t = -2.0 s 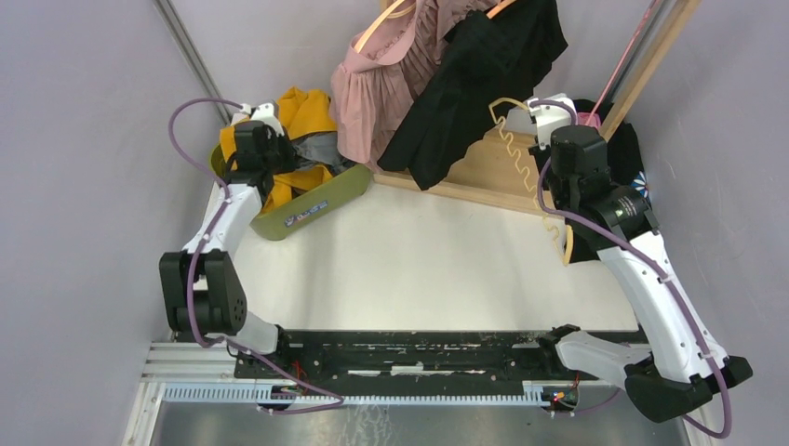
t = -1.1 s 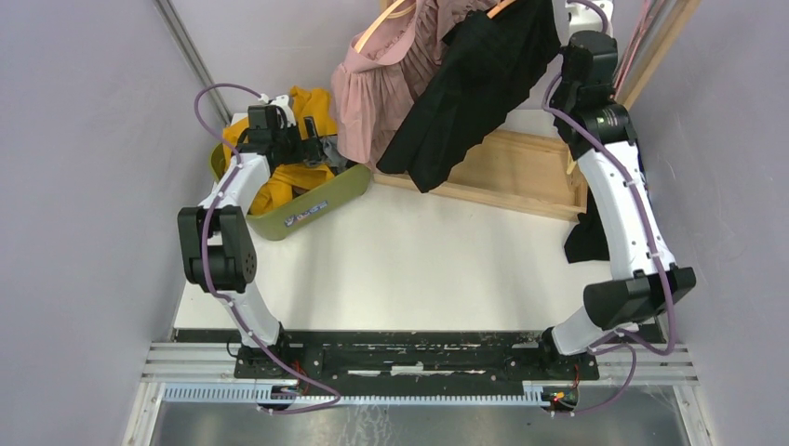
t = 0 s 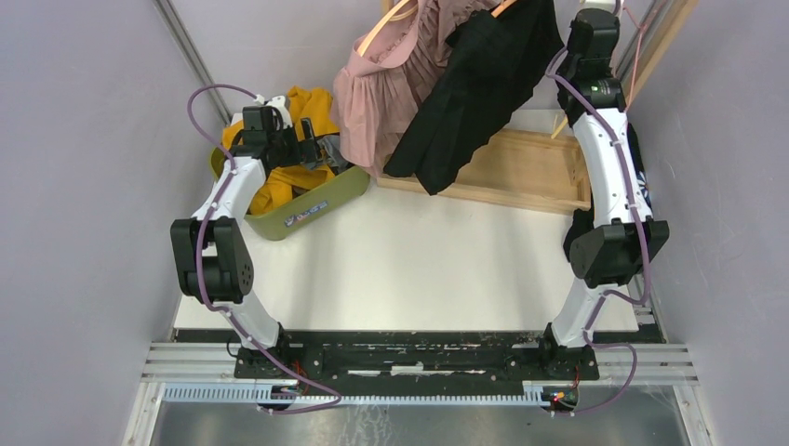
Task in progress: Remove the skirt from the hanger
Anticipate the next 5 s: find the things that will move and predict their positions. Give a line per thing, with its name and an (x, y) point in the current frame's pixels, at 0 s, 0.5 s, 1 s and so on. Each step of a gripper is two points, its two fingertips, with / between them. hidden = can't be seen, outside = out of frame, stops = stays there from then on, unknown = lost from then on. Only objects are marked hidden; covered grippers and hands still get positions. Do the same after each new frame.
black skirt: (476, 86) (471, 91) (466, 96) (471, 91) (476, 93) (480, 97) (477, 93) (477, 92) (479, 97) (482, 102) (477, 98)
yellow wavy hanger: (577, 68) (562, 77) (549, 85) (553, 63) (556, 47) (561, 36) (565, 29) (563, 31) (559, 46) (554, 61) (555, 58)
pink wire hanger: (632, 55) (631, 55) (629, 56) (631, 60) (633, 64) (634, 64) (633, 60) (636, 63) (639, 66) (642, 70) (651, 71)
robot's right gripper: (598, 46)/(601, 46) (583, 73)/(586, 73) (568, 75)/(571, 75) (581, 36)/(584, 36) (587, 19)/(590, 19) (597, 3)/(600, 2) outside (612, 19)/(615, 19) (592, 50)/(594, 50) (593, 40)/(596, 40) (605, 23)/(608, 23)

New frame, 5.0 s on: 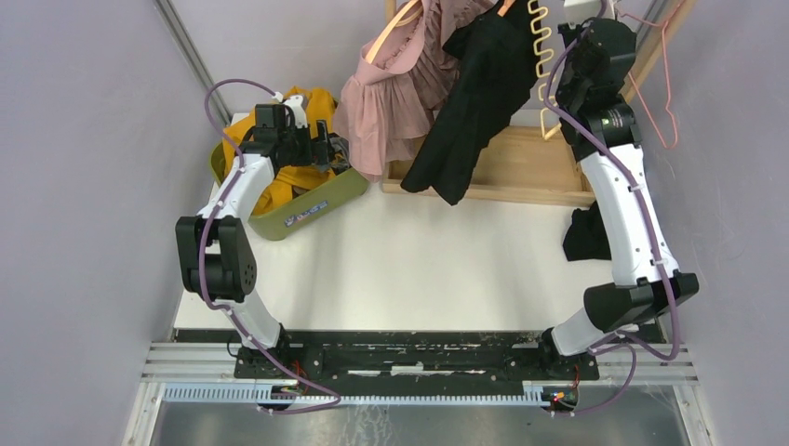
black skirt: (477, 99) (473, 86) (481, 93) (477, 91) (478, 92) (477, 91) (461, 98) (463, 100) (466, 103) (473, 98) (478, 94)
yellow wavy hanger: (555, 59) (562, 40) (577, 39) (589, 40) (587, 48) (589, 51) (607, 43) (612, 45) (609, 59) stops
pink wire hanger: (651, 71) (645, 69) (644, 69) (641, 69) (639, 67) (634, 62) (629, 57) (632, 60) (638, 67) (642, 67) (646, 67)
robot's left gripper: (307, 157)/(336, 156) (307, 155)/(336, 154) (307, 158)/(336, 157) (307, 159)/(336, 158) (307, 159)/(336, 158) (306, 157)/(336, 157) (297, 141)/(330, 143) (297, 152)/(329, 154) (300, 157)/(332, 159) (303, 158)/(334, 160) (305, 160)/(336, 163)
robot's right gripper: (605, 26)/(608, 25) (616, 3)/(619, 3) (628, 12)/(630, 12) (611, 20)/(638, 15) (600, 30)/(638, 24) (600, 19)/(645, 18) (491, 34)/(524, 29) (505, 7)/(542, 4) (473, 23)/(504, 21) (507, 36)/(542, 32) (501, 34)/(534, 29)

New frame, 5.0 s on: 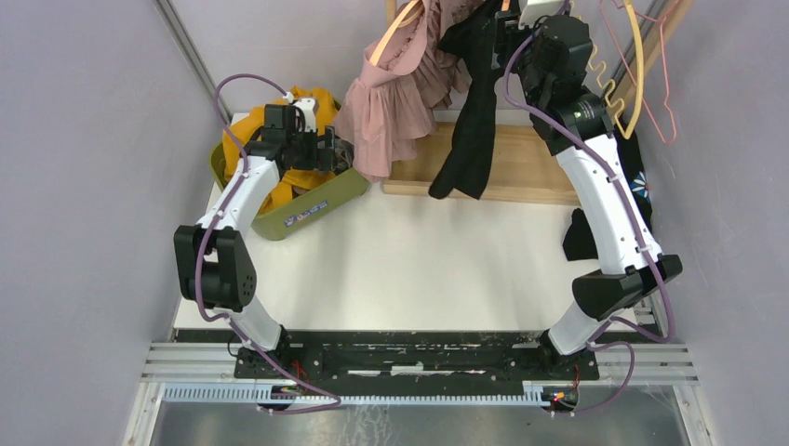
black skirt: (478, 94) (469, 98) (462, 101) (478, 100) (493, 99) (494, 96) (495, 94) (509, 97) (522, 101) (520, 107) (518, 113)
orange hanger: (507, 5) (507, 5) (508, 5) (511, 7) (513, 9) (515, 9) (517, 10) (528, 11) (539, 12) (537, 19) (533, 27)
yellow wavy hanger: (614, 62) (619, 63) (622, 64) (616, 61) (610, 59) (609, 49) (608, 39) (610, 39) (611, 39) (609, 42) (607, 44)
robot's right gripper: (501, 34)/(534, 29) (504, 18)/(537, 17) (465, 32)/(494, 30) (483, 54)/(513, 53) (502, 58)/(533, 58) (501, 66)/(525, 67) (512, 61)/(514, 61) (517, 53)/(520, 53) (536, 31)/(539, 31) (534, 56)/(537, 56) (538, 60)/(540, 60)

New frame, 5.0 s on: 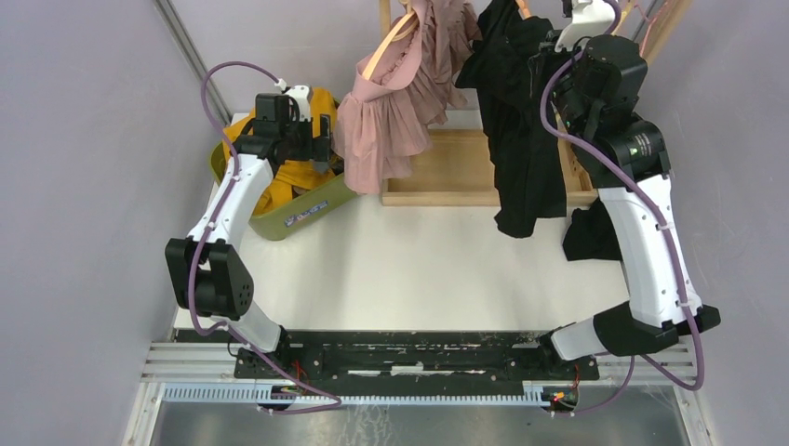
black skirt: (518, 113) (497, 105) (476, 96) (481, 96) (486, 96) (506, 99) (509, 112) (516, 157) (520, 205) (523, 222) (522, 223)
orange hanger: (533, 27) (516, 21) (500, 15) (501, 15) (502, 15) (518, 18) (520, 35) (517, 86) (513, 133) (509, 149) (508, 150)
yellow wavy hanger: (607, 44) (606, 48) (605, 52) (610, 58) (614, 64) (613, 64) (618, 66) (613, 58) stops
robot's left gripper: (300, 148)/(332, 151) (299, 148)/(332, 151) (298, 149)/(331, 151) (296, 150)/(329, 153) (295, 150)/(328, 153) (296, 150)/(329, 153) (290, 144)/(324, 147) (300, 104)/(336, 115) (399, 101)/(421, 130) (469, 116)/(488, 147) (464, 139)/(483, 162)
robot's right gripper: (537, 58)/(539, 58) (513, 61)/(517, 60) (490, 52)/(518, 49) (496, 51)/(499, 51) (497, 51)/(502, 50) (514, 40)/(520, 39) (519, 66)/(524, 65) (522, 110)/(527, 109) (520, 164)/(524, 163) (516, 181)/(520, 180) (516, 182)/(520, 181)

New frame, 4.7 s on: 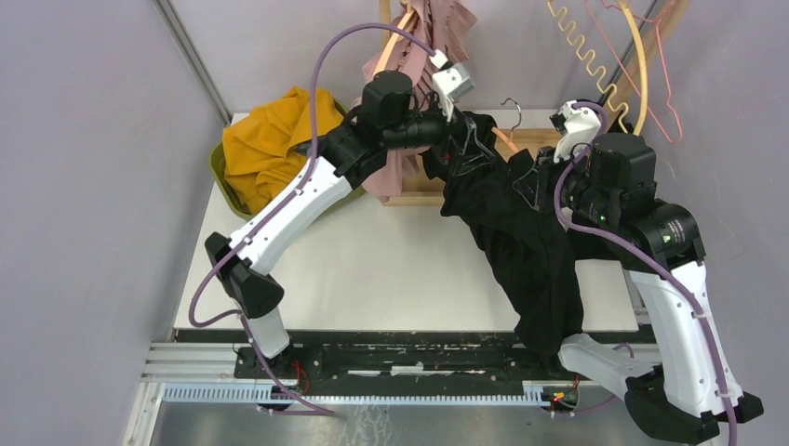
black skirt: (524, 224) (521, 222) (512, 216) (502, 209) (497, 206) (498, 210) (505, 225) stops
orange hanger: (508, 150) (508, 150) (505, 147) (501, 144) (495, 145) (492, 150) (496, 153) (496, 143) (491, 138) (487, 136) (484, 138)
pink ruffled garment on wooden hanger: (401, 96) (401, 96) (410, 89) (421, 81) (420, 83) (417, 86) (417, 86) (419, 84) (418, 85) stops
robot's left gripper: (474, 126)/(494, 155) (473, 146)/(476, 150) (463, 99)/(464, 100) (448, 103)/(449, 103) (450, 110)/(450, 110) (449, 98)/(450, 98) (451, 119)/(451, 119) (449, 127)/(450, 128) (441, 132)/(442, 132) (425, 109)/(448, 131) (441, 101)/(460, 136)
robot's right gripper: (516, 182)/(520, 181) (516, 181)/(520, 180) (510, 180)/(514, 178) (513, 185)/(517, 183) (515, 193)/(519, 191) (509, 219)/(512, 217) (525, 215)/(529, 212) (522, 182)/(526, 181) (511, 162)/(516, 161) (508, 168)/(513, 167) (504, 170)/(509, 168)

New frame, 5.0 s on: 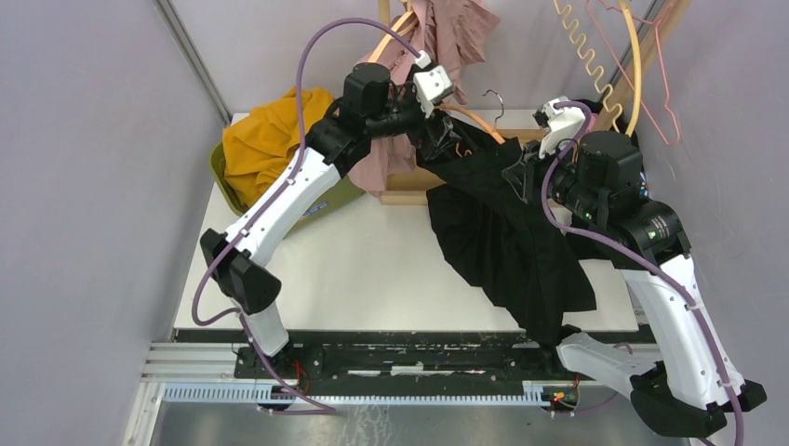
black skirt: (509, 227) (508, 232) (508, 234) (506, 234) (505, 234) (505, 239) (507, 234) (517, 217) (518, 189) (474, 169) (469, 169)
orange hanger: (483, 138) (478, 146) (476, 149) (474, 148) (473, 147) (474, 153) (474, 149) (470, 138) (465, 122) (461, 115) (458, 115)
robot's left gripper: (442, 103)/(460, 137) (453, 104)/(468, 139) (463, 101)/(473, 138) (473, 113)/(480, 144) (472, 117)/(479, 146) (470, 141)/(470, 145) (466, 134)/(467, 137) (463, 124)/(464, 127) (455, 114)/(457, 117) (448, 105)/(450, 108) (444, 105)/(446, 108)
robot's right gripper: (504, 170)/(509, 168) (499, 176)/(503, 174) (495, 182)/(499, 180) (493, 180)/(497, 178) (493, 179)/(497, 177) (506, 172)/(510, 170) (508, 165)/(512, 163) (501, 137)/(529, 125) (499, 131)/(534, 114) (500, 133)/(534, 116) (481, 127)/(511, 112)

